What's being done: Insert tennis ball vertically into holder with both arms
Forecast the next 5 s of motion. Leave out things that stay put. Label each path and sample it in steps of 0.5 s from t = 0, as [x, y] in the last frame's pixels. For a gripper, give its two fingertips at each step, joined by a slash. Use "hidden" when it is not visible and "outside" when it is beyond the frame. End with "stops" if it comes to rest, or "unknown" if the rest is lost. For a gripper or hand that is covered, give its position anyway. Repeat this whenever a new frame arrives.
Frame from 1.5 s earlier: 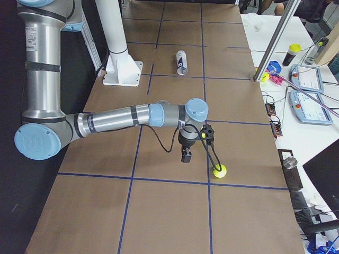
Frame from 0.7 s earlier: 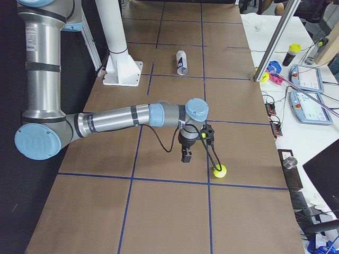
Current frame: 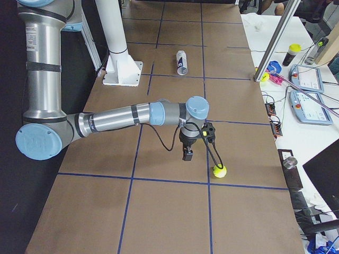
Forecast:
robot's left gripper: outside/[192, 2] [197, 1]/[194, 5] [198, 12]/[193, 15] [194, 30]/[185, 31] [191, 45]/[180, 47] [191, 54]/[179, 57] [190, 60]/[178, 62] [189, 64]/[177, 65] [188, 66]/[176, 67] [187, 68]/[176, 69] [188, 69]/[178, 71]

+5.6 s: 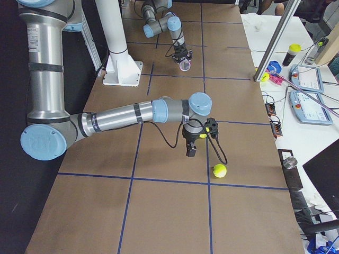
clear tennis ball can: [183, 60] [187, 60] [190, 60] [193, 60] [190, 61] [188, 62] [187, 61] [185, 62] [183, 63] stops
robot's left gripper: [189, 65]/[182, 67] [195, 61]/[189, 64] [201, 55]/[196, 57] [201, 54]/[196, 57] [196, 57]/[191, 59] [195, 57]/[188, 60] [195, 55]/[190, 57] [192, 56]/[186, 59] [189, 59]/[183, 62] stops
robot's right gripper: [185, 138]/[188, 154] [187, 133]/[191, 150] [193, 131]/[197, 148] [199, 127]/[204, 143] [201, 124]/[206, 140] [202, 122]/[207, 138] [204, 120]/[210, 136] [205, 118]/[213, 132] [204, 116]/[212, 129] [203, 117]/[210, 128] [202, 123]/[209, 133]

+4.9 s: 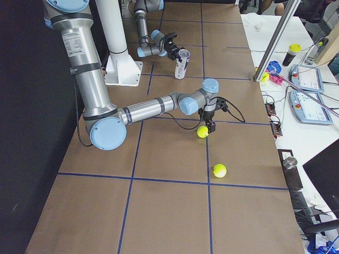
yellow tennis ball: [203, 132] [203, 127] [203, 122] [202, 109] [197, 77] [191, 51] [185, 48] [182, 54] [180, 60] [179, 68] [177, 74]
robot's right gripper: [202, 122]/[209, 133] [199, 125]/[206, 135] [200, 126]/[205, 133] [201, 106]/[205, 113] [198, 68]/[201, 77] [190, 46]/[191, 55] [183, 44]/[184, 52] [181, 44]/[182, 53] [180, 44]/[182, 54] [193, 52]/[195, 62] [208, 87]/[213, 96]

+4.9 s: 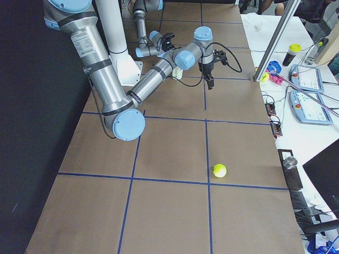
yellow tennis ball: [220, 170] [220, 170] [220, 170] [220, 170] [221, 165] [223, 146] [212, 109] [194, 68] [190, 59] [185, 50] [181, 52]
robot's right gripper: [206, 80]/[210, 89] [220, 124]/[226, 135] [221, 154]/[229, 166] [217, 161]/[226, 174] [213, 164]/[224, 176] [219, 154]/[227, 162] [210, 101]/[217, 109] [191, 63]/[194, 71] [182, 44]/[183, 52] [182, 42]/[182, 50] [181, 41]/[182, 51]

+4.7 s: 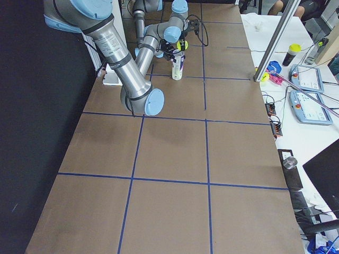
yellow tennis ball: [182, 45] [179, 58] [177, 67] stops
robot's left gripper: [185, 59]/[177, 62] [185, 59]/[176, 63] [185, 58]/[176, 62] [185, 52]/[175, 56] [186, 39]/[176, 43] [202, 36]/[195, 40] [211, 32]/[207, 37] [212, 22]/[209, 27] [206, 10]/[204, 15] [201, 2]/[200, 7] outside/[198, 1]
robot's right gripper: [182, 42]/[183, 50] [181, 41]/[182, 52] [181, 41]/[182, 53] [191, 45]/[192, 57] [200, 57]/[202, 69] [206, 75]/[210, 87] [211, 95]/[215, 108] [218, 118]/[223, 134] [219, 135]/[222, 151] [215, 142]/[216, 159] [211, 148]/[213, 166]

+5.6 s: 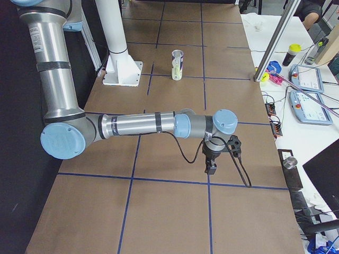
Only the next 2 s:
robot's left gripper: outside outside outside/[188, 1] stops
robot's right gripper: [204, 154]/[207, 172] [195, 156]/[197, 174] [193, 155]/[194, 173] [189, 156]/[191, 174] [186, 157]/[187, 175]

